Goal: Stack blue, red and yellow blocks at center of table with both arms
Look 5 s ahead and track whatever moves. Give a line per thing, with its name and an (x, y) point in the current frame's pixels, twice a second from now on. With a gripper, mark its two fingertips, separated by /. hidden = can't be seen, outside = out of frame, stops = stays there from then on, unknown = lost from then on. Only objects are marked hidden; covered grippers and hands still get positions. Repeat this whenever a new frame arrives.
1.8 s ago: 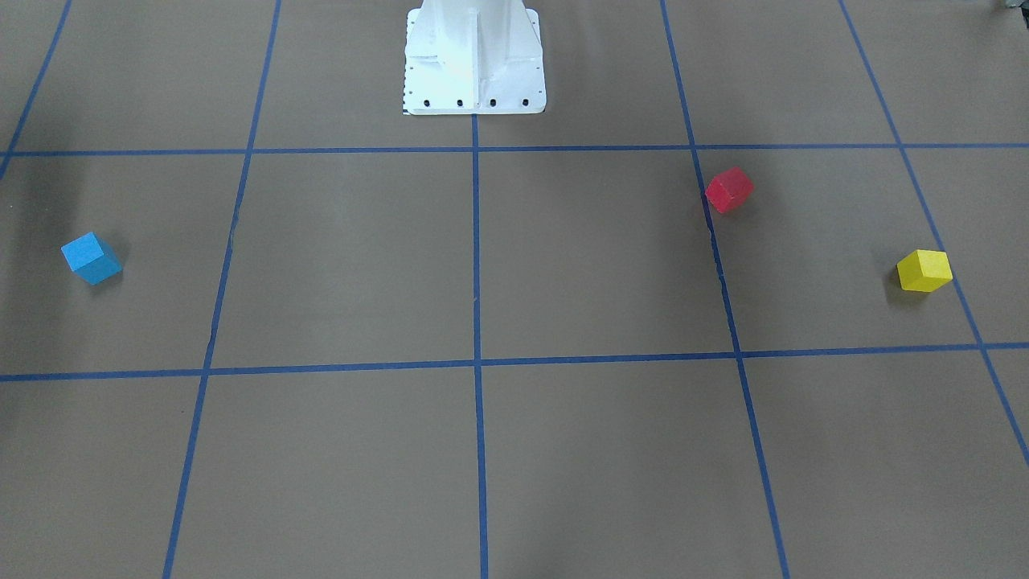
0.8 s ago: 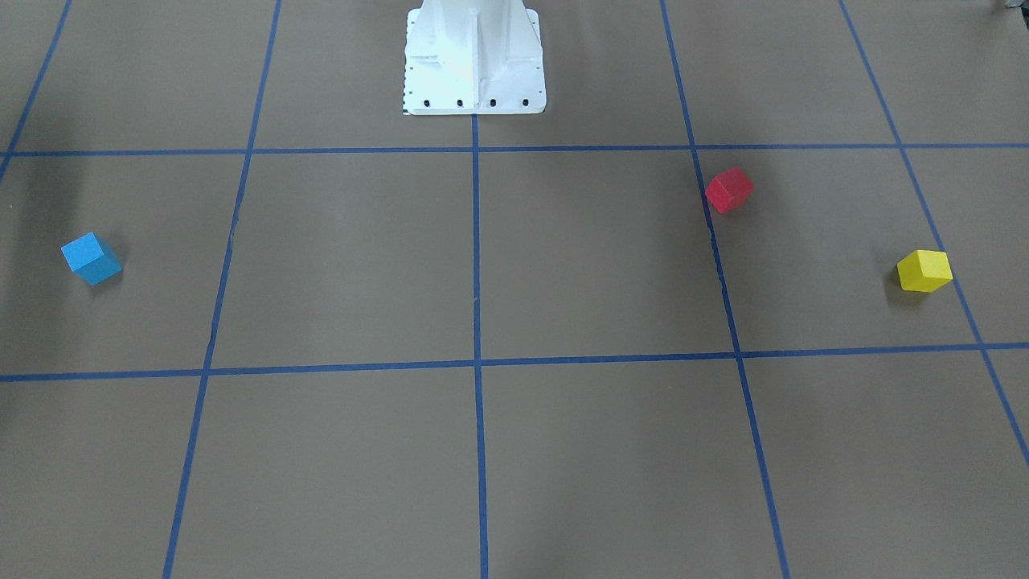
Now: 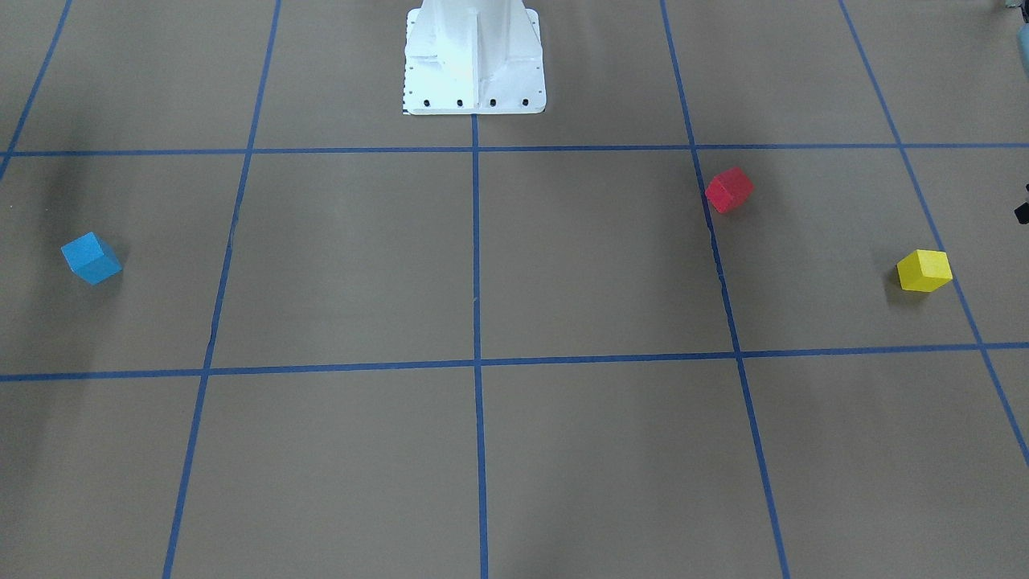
blue block: (92, 259) (92, 259) (92, 259) (92, 259) (89, 259) (83, 259) (77, 259) (211, 272) (381, 288) (449, 288) (471, 281)
robot's right gripper: outside (62, 227)/(0, 251) (105, 227)/(47, 253) (112, 234)/(56, 263) (120, 253)/(69, 281) (121, 260)/(86, 280) (103, 253)/(72, 270) (206, 271)/(173, 280) (400, 294)/(367, 296) (481, 299)/(450, 296) (490, 293)/(460, 289)

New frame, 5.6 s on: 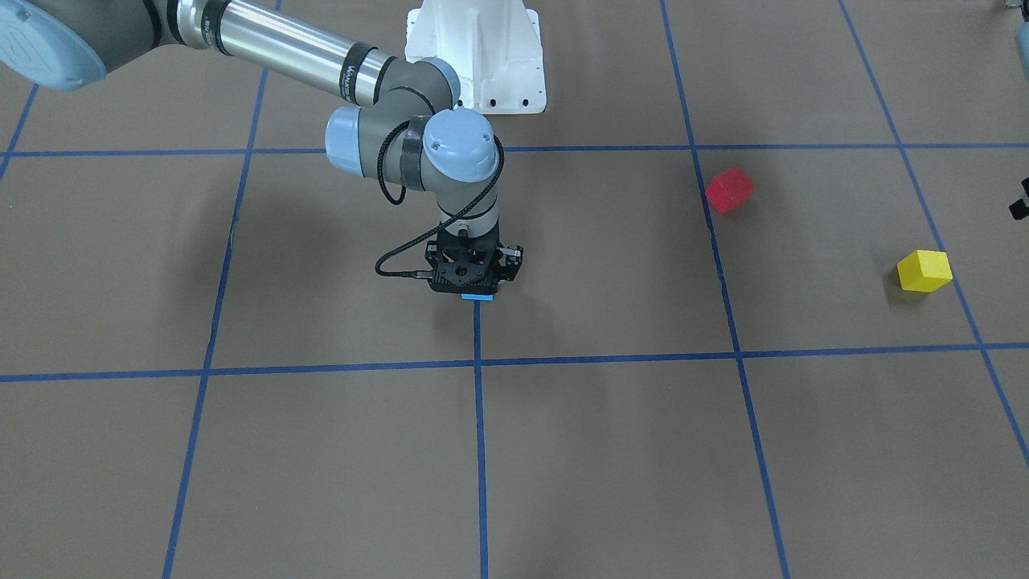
red block: (728, 190) (728, 190) (728, 190) (728, 190) (728, 190) (728, 190) (728, 190) (728, 190) (719, 193) (649, 212) (580, 232)
robot's left gripper: outside/(1018, 212) outside/(1017, 213) (1001, 233)/(943, 233) (852, 228)/(796, 230) (780, 183)/(734, 196) (755, 167)/(713, 186) (746, 168)/(705, 187) (746, 174)/(707, 192) (727, 178)/(703, 189) (676, 180)/(650, 185) (600, 209)/(568, 206)
robot's right gripper: (495, 291)/(465, 289) (500, 287)/(462, 286) (486, 268)/(429, 269) (378, 250)/(317, 250) (331, 259)/(269, 257) (324, 262)/(262, 259) (323, 262)/(261, 259) (320, 262)/(258, 259) (318, 262)/(256, 259) (274, 263)/(210, 261) (190, 272)/(120, 273)

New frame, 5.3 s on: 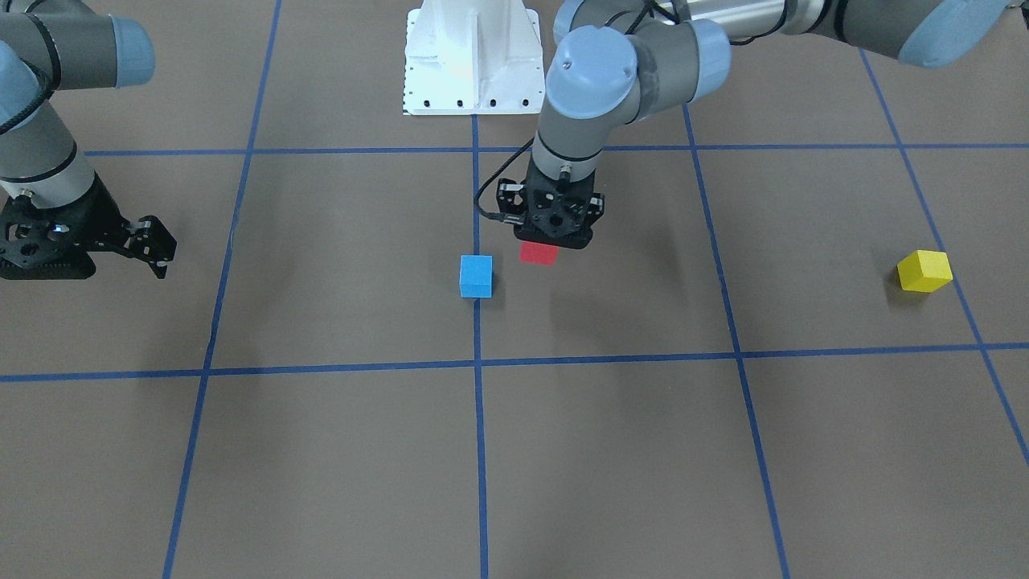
red block: (540, 243) (511, 254) (481, 265) stops
robot's left gripper: (553, 240)/(520, 234) (512, 263)/(479, 257) (495, 265)/(462, 259) (492, 259)/(459, 257) (492, 258)/(459, 256) (492, 258)/(460, 257) (493, 259)/(461, 257) (493, 259)/(461, 257) (502, 257)/(445, 253) (555, 216)/(494, 210) (749, 224)/(685, 216)

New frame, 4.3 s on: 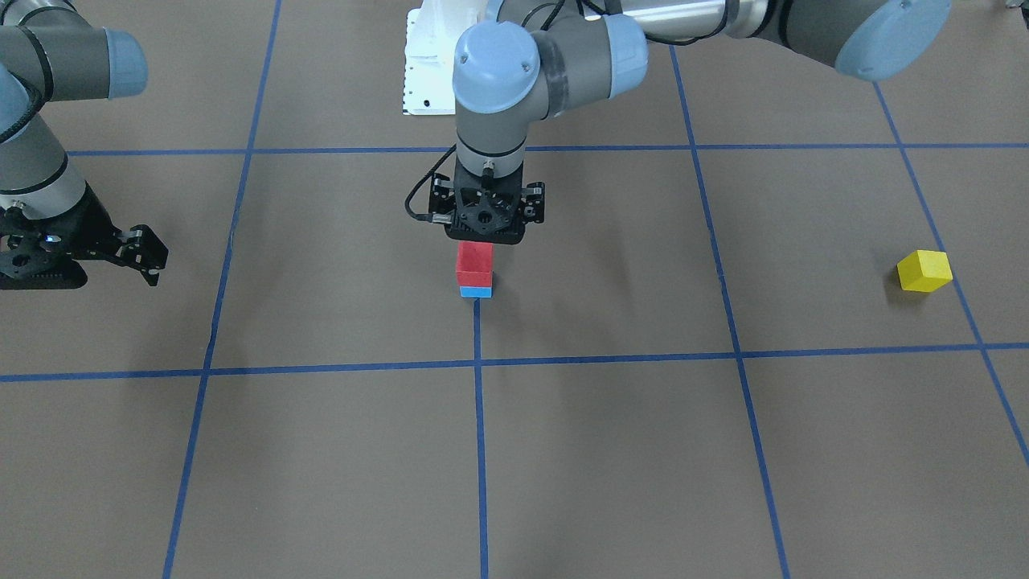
yellow block: (923, 270) (923, 270) (923, 270) (923, 270) (923, 270) (923, 270) (923, 270) (923, 270) (907, 261) (867, 238) (753, 223)
robot's left gripper: (517, 234)/(457, 228) (675, 210)/(612, 203) (892, 263)/(827, 252) (993, 295)/(931, 283) (1000, 288)/(941, 284) (992, 292)/(938, 291) (971, 292)/(919, 290) (953, 282)/(904, 280) (937, 276)/(901, 275) (905, 257)/(874, 256) (722, 214)/(688, 211)
robot's right gripper: (153, 282)/(82, 283) (152, 283)/(80, 284) (152, 282)/(80, 284) (154, 280)/(82, 282) (161, 275)/(90, 278) (163, 266)/(93, 270) (160, 255)/(90, 259) (159, 255)/(90, 259) stops

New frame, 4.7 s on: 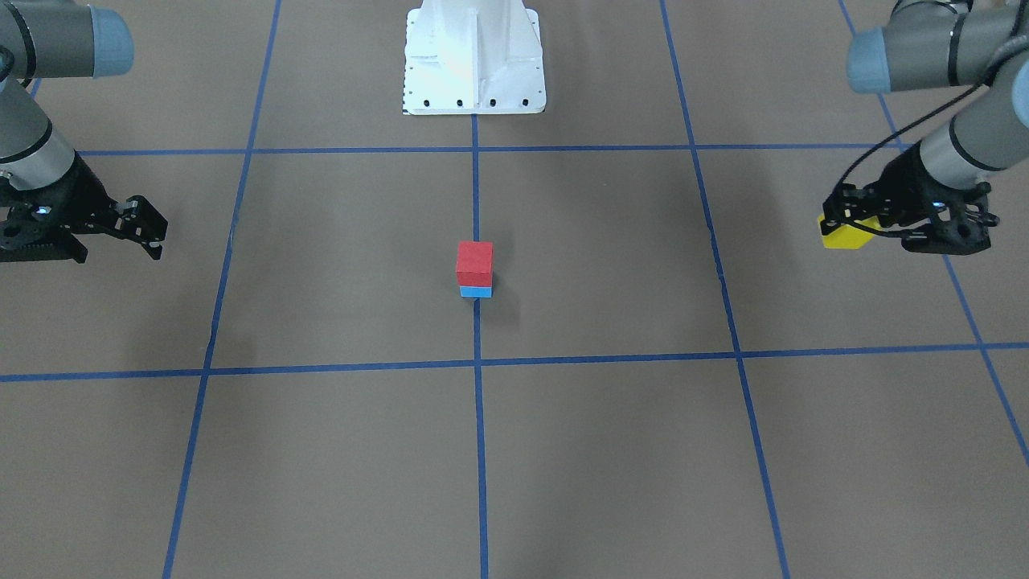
yellow block: (847, 227) (664, 219) (498, 215) (484, 238) (478, 245) stops
robot's left gripper: (852, 232)/(819, 230) (605, 207)/(570, 204) (515, 222)/(479, 221) (503, 247)/(467, 246) (497, 256)/(462, 254) (493, 258)/(458, 256) (491, 257)/(455, 255) (500, 253)/(443, 249) (533, 199)/(468, 193) (737, 175)/(671, 164) (1024, 214)/(955, 197)
robot's right gripper: (157, 256)/(87, 259) (147, 257)/(78, 260) (138, 258)/(68, 259) (137, 254)/(69, 256) (135, 251)/(68, 255) (134, 251)/(67, 255) (134, 252)/(67, 255) (133, 252)/(67, 255) (100, 254)/(31, 255) outside outside

